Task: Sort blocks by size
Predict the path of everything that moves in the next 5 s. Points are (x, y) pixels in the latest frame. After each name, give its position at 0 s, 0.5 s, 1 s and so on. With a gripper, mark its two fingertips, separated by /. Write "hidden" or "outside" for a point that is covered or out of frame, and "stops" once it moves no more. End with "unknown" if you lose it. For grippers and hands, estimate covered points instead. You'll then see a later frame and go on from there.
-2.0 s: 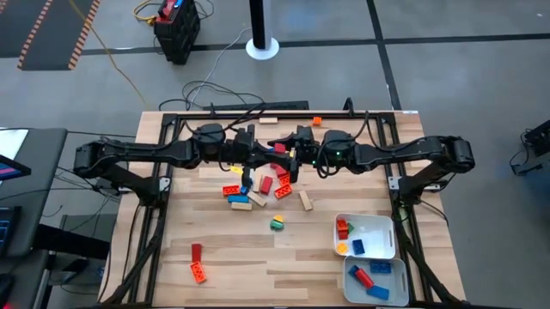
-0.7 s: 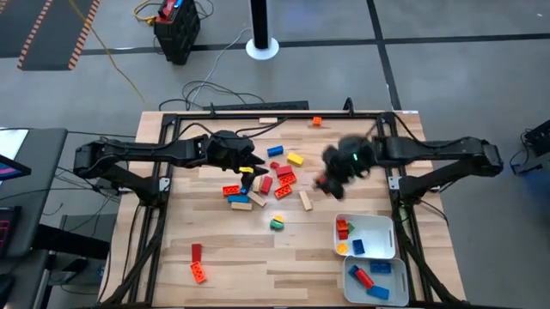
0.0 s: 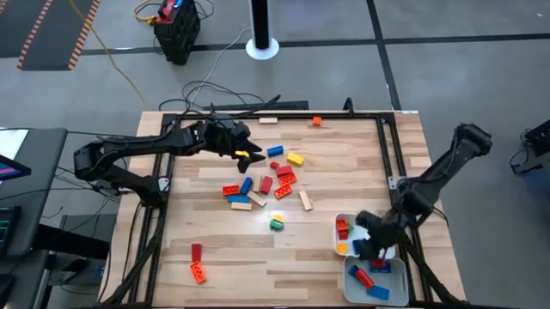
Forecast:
red arch block: (377, 262) (370, 276) stops
red rectangular block: (196, 252) (196, 252) (196, 252) (196, 252) (196, 252) (196, 252) hidden hidden hidden (233, 143) (259, 139)
red cylinder block: (363, 278) (358, 283) (352, 287) stops
robot's left gripper: (262, 151)/(265, 158) (261, 152)/(263, 159) (257, 182)/(256, 191) (202, 221)/(208, 228) (196, 231)/(205, 236) (190, 245)/(204, 247) (188, 246)/(205, 249) (196, 246)/(204, 247) (211, 202)/(216, 203) (234, 139)/(239, 141) (262, 134)/(266, 136)
robot's right gripper: (361, 259)/(365, 255) (365, 273)/(377, 267) (357, 228)/(368, 218) (343, 190)/(350, 178) (336, 182)/(342, 168) (324, 168)/(331, 155) (324, 168)/(329, 154) (323, 168)/(329, 154) (321, 171)/(326, 157) (286, 154)/(292, 142) (269, 154)/(279, 144)

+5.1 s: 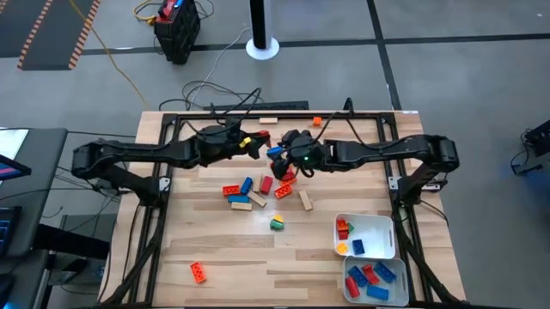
red rectangular block: (265, 138) (271, 141) (272, 143) (303, 173) (356, 222) hidden (373, 279) stops
robot's left gripper: (266, 134)/(270, 135) (274, 138)/(277, 140) (272, 140)/(276, 142) (264, 138)/(274, 145) (257, 136)/(267, 143) (258, 137)/(267, 144) (233, 197)/(231, 210) (211, 237)/(198, 253) (211, 259)/(194, 272) (210, 266)/(194, 279) (207, 268)/(199, 274)
robot's right gripper: (267, 154)/(278, 143) (267, 149)/(277, 140) (269, 147)/(272, 145) (293, 164)/(294, 162) (363, 232)/(364, 229) (372, 281)/(373, 279) (383, 282)/(391, 273) (378, 216)/(384, 210) (371, 193)/(377, 186) stops

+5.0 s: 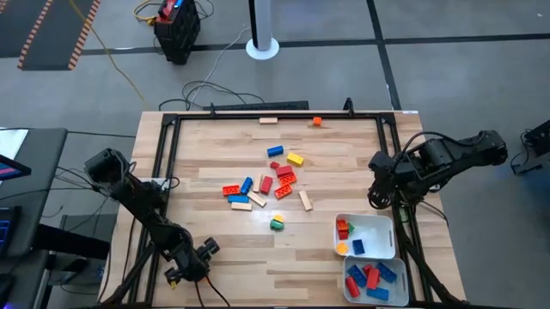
orange studded brick: (198, 272) hidden (233, 199) (247, 172) (250, 165) hidden hidden hidden (290, 178) hidden (370, 271)
robot's left gripper: (207, 268)/(199, 274) (211, 246)/(206, 252) (239, 191)/(239, 198) (251, 164)/(253, 172) (251, 160)/(253, 168) (256, 158)/(258, 166) (257, 159)/(259, 167) (256, 154)/(260, 168) (251, 148)/(258, 166) (253, 139)/(261, 154) (255, 140)/(261, 156)
robot's right gripper: (370, 190)/(375, 183) (363, 191)/(368, 184) (305, 175)/(311, 167) (264, 171)/(271, 165) (256, 168)/(263, 163) (247, 165)/(254, 159) (243, 167)/(250, 161) (246, 168)/(249, 165) (298, 187)/(301, 182) (363, 249)/(365, 244) (371, 277)/(378, 270)

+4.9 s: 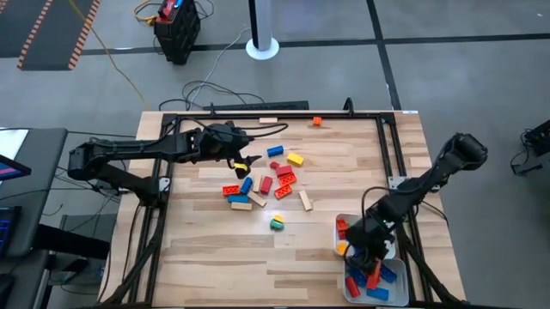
orange studded brick: (375, 269) (358, 280) (361, 285) stops
plain wooden plank: (305, 200) (305, 200) (305, 200) (305, 200) (305, 200) (306, 199) (306, 196) hidden hidden (368, 282) (368, 282)
robot's left gripper: (255, 139)/(261, 155) (255, 144)/(260, 160) (255, 151)/(261, 166) (240, 147)/(249, 159) (228, 140)/(236, 154) (228, 140)/(236, 155) (229, 139)/(236, 154) (232, 126)/(241, 141) (234, 123)/(243, 137) (236, 128)/(245, 143) (238, 146)/(246, 158)
robot's right gripper: (369, 276)/(375, 270) (365, 273)/(373, 266) (342, 217)/(350, 212) (305, 195)/(314, 189) (299, 200)/(308, 194) (299, 200)/(305, 196) (306, 197)/(310, 192) (337, 243)/(339, 238) (360, 280)/(368, 274) (345, 240)/(355, 229) (305, 176)/(313, 164)

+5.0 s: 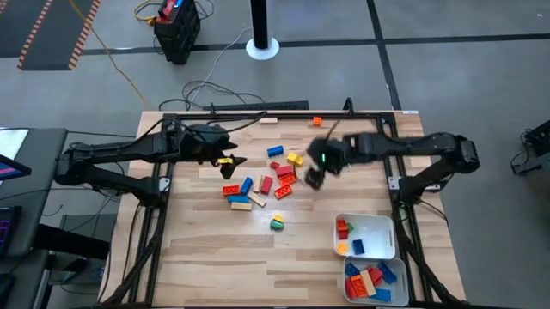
yellow rectangular block: (295, 159) (295, 159) (295, 159) (295, 159) hidden hidden hidden (350, 228) (368, 264) (363, 270) (359, 270)
robot's left gripper: (238, 146)/(246, 158) (237, 161)/(246, 170) (236, 164)/(246, 173) (234, 166)/(244, 175) (233, 167)/(243, 177) (234, 167)/(243, 177) (235, 141)/(245, 155) (239, 124)/(249, 140) (242, 117)/(252, 134) (243, 120)/(252, 137) (242, 123)/(251, 140)
robot's right gripper: (305, 176)/(313, 164) (299, 160)/(306, 150) (289, 161)/(296, 150) (288, 165)/(294, 154) (289, 166)/(294, 159) (290, 167)/(294, 162) (309, 185)/(313, 178) (341, 229)/(346, 223) (358, 263)/(365, 257) (355, 272)/(361, 266) (353, 274)/(363, 264)

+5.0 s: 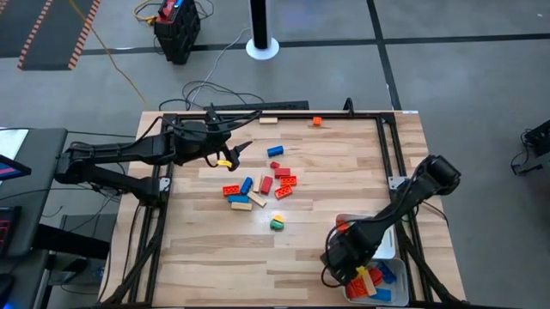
orange studded brick: (288, 181) (288, 181) (288, 181) (288, 181) (288, 181) hidden hidden hidden (363, 271) (369, 282) (370, 282)
robot's left gripper: (242, 123)/(251, 140) (243, 125)/(252, 141) (238, 139)/(248, 151) (239, 152)/(249, 164) (236, 156)/(245, 166) (236, 149)/(245, 162) (238, 132)/(247, 147) (243, 129)/(251, 146) (255, 137)/(261, 153) (260, 153)/(264, 169) (259, 168)/(264, 181)
robot's right gripper: (353, 274)/(363, 264) (345, 234)/(356, 223) (300, 185)/(304, 172) (296, 188)/(295, 173) (293, 189)/(291, 176) (309, 190)/(310, 183) (323, 202)/(325, 195) (348, 245)/(354, 237) (364, 284)/(373, 278) (363, 262)/(375, 254) (320, 195)/(327, 183)

